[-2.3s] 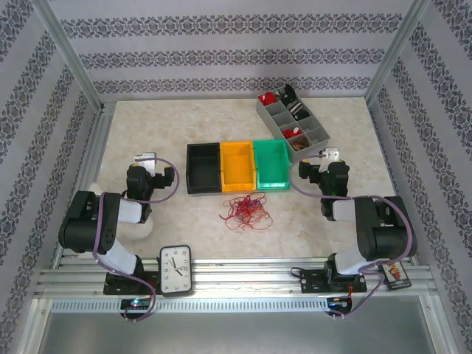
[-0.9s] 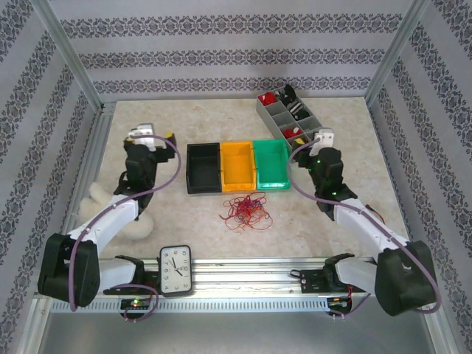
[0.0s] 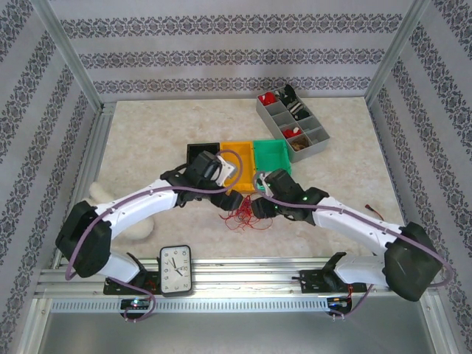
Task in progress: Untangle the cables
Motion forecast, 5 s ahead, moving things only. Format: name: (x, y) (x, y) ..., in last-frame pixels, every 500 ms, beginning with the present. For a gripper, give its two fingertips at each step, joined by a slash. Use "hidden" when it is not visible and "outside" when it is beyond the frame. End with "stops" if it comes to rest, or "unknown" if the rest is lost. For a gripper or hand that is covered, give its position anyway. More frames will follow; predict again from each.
thin dark cable: (249, 209) (249, 209) (254, 204) (263, 200) (277, 198) (276, 198) (276, 198) (274, 198) (273, 196) (301, 188) (337, 182)
thin dark cable: (248, 210) (248, 210) (249, 208) (256, 205) (269, 202) (271, 201) (271, 201) (261, 202) (234, 205) (212, 202) (197, 197)
thin red cable: (247, 206) (247, 206) (249, 205) (256, 203) (268, 201) (270, 201) (270, 201) (260, 201) (230, 201) (215, 200) (198, 194)
thin red cable: (249, 215) (249, 215) (251, 214) (256, 213) (261, 211) (262, 211) (262, 211) (253, 212) (228, 216) (212, 213) (196, 207)
thin red cable: (237, 215) (237, 215) (237, 215) (233, 215) (225, 205) (224, 206) (224, 206) (218, 208) (201, 215) (189, 213) (175, 209)
robot's left gripper: (220, 188)/(239, 200) (229, 201)/(243, 214) (232, 204)/(238, 210) (226, 212)/(229, 215) (219, 204)/(221, 204) (246, 187)/(254, 194) (260, 194)/(264, 199) (248, 198)/(249, 199) (213, 200)/(214, 201) (197, 194)/(197, 194) (178, 188)/(179, 188)
robot's right gripper: (255, 207)/(267, 202) (263, 217)/(266, 216) (281, 192)/(282, 192) (310, 177)/(310, 177) (322, 174)/(322, 174) (305, 177)/(305, 177) (305, 176)/(305, 177) (319, 173)/(319, 173) (354, 176)/(355, 176) (390, 176)/(390, 176) (404, 170)/(404, 170)

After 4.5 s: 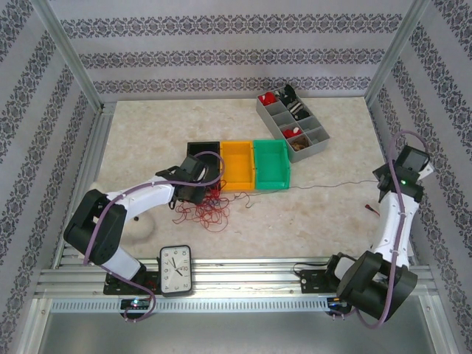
black bin: (204, 167) (203, 159) (202, 158) stops
thin dark cable: (302, 187) (340, 181) (320, 152) (300, 123) (289, 109) (288, 114) (286, 118) (285, 119) (290, 106) (292, 88) (290, 91)
thin dark cable: (211, 202) (196, 196) (206, 197) (215, 199) (221, 199) stops
thin red cable: (214, 200) (197, 194) (207, 195) (216, 195) (221, 195) stops
thin red cable: (211, 212) (195, 206) (203, 208) (211, 209) (215, 210) stops
thin red cable: (188, 212) (174, 209) (179, 209) (184, 209) stops
robot's left gripper: (196, 193)/(196, 193) (177, 188)/(178, 188) (194, 191)/(195, 191) (207, 191)/(208, 191) stops
robot's right gripper: (392, 176)/(392, 177) (405, 170)/(405, 171) (371, 148)/(372, 149) (340, 76)/(341, 76) (305, 63)/(306, 63) (300, 75)/(300, 75) (312, 63)/(313, 63) (310, 64)/(311, 64) (319, 45)/(320, 45) (331, 17)/(332, 17) (332, 17)/(333, 16)

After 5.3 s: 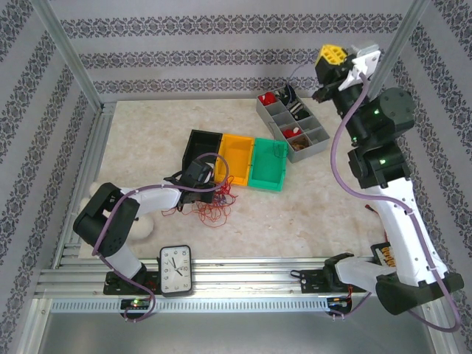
thin dark cable: (285, 111) (272, 142) (271, 147) (270, 151) (270, 154) (268, 156) stops
thin dark cable: (221, 199) (221, 199) (221, 199) (221, 199) (221, 199) (221, 199) (221, 199) (222, 200) (222, 200) (222, 199) (229, 192)
robot's right gripper: (323, 48)/(323, 48) (305, 87)/(305, 87) (283, 131)/(283, 131) (305, 140)/(306, 140) (298, 138)/(299, 139) (273, 151)/(273, 150) (264, 147)/(280, 145) (241, 166)/(252, 162) (220, 204)/(227, 198) (223, 209)/(228, 205) (244, 188)/(245, 188)

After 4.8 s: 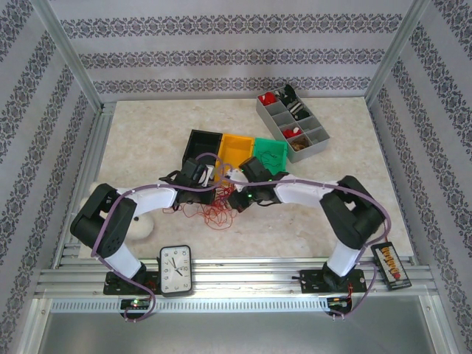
thin dark cable: (223, 198) (241, 179) (273, 167) (320, 146) (325, 129) (314, 130) (290, 144) (277, 155) (271, 164) (268, 167) (268, 167)
robot's left gripper: (212, 195)/(213, 195) (207, 193)/(207, 193) (205, 194)/(206, 194) (204, 194)/(205, 194) (204, 194)/(205, 194) (203, 194)/(203, 194) (203, 194)/(203, 194) (203, 194)/(203, 194) (203, 194)/(204, 194) (203, 194)/(204, 194) (207, 196)/(207, 196)
robot's right gripper: (230, 203)/(230, 202) (272, 159)/(273, 159) (325, 136)/(326, 136) (377, 116)/(377, 116) (370, 96)/(371, 97) (312, 99)/(313, 99) (296, 101)/(297, 101) (285, 120)/(286, 120) (273, 145)/(273, 145) (271, 144)/(285, 145) (233, 171)/(244, 167)

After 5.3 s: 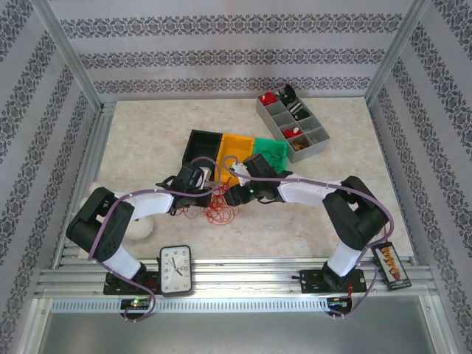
thin red cable: (224, 196) (227, 191) (244, 171) (274, 157) (282, 160) (263, 171) (256, 176) (255, 176) (255, 174) (259, 175) (273, 177)
thin red cable: (221, 211) (221, 209) (225, 196) (232, 183) (236, 183) (235, 190) (236, 191) (237, 193) (238, 193) (233, 192) (226, 194)
thin red cable: (191, 210) (191, 210) (192, 210) (190, 210) (193, 210) (194, 211) (194, 211) (194, 211) (194, 211) (194, 212) (222, 228)
robot's left gripper: (208, 196)/(209, 196) (208, 195)/(209, 195) (206, 194)/(206, 194) (193, 192)/(194, 192) (188, 193)/(188, 193) (193, 187)/(209, 189) (218, 188)/(232, 194) (223, 189)/(236, 196) (232, 191)/(241, 196) (229, 192)/(229, 193) (206, 189)/(207, 189)
robot's right gripper: (226, 198)/(234, 194) (229, 187)/(229, 187) (267, 162)/(268, 162) (307, 144)/(308, 144) (320, 148)/(321, 148) (270, 163)/(271, 163) (265, 164)/(265, 164) (265, 163)/(266, 163) (264, 161)/(265, 161) (284, 160)/(284, 160) (324, 170)/(324, 170)

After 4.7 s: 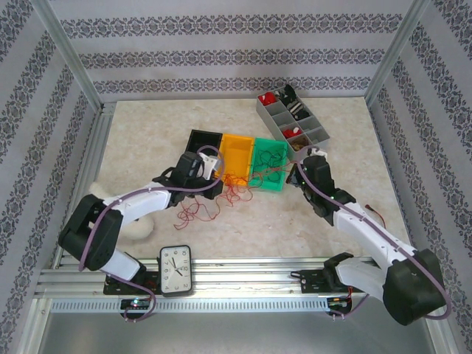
thin red cable: (261, 176) (279, 177) (286, 175) (278, 164) (270, 153) (269, 150) (261, 149) (253, 149) (242, 150) (231, 152) (230, 157)
thin red cable: (229, 191) (225, 195) (226, 191) (221, 193) (215, 195) stops
thin red cable: (194, 213) (231, 232) stops
robot's left gripper: (222, 186)/(222, 186) (201, 188)/(201, 188) (171, 185)/(171, 185) (172, 183)/(172, 183) (171, 188)/(172, 187) (176, 187)/(176, 187) (180, 191)/(180, 191) stops
robot's right gripper: (297, 166)/(297, 167) (330, 175)/(330, 175) (347, 178)/(347, 178) (329, 169)/(329, 169) (279, 149)/(279, 149) (303, 136)/(303, 136) (334, 122)/(334, 122) (284, 138)/(284, 138) (267, 137)/(267, 137) (243, 138)/(243, 138) (229, 150)/(230, 149)

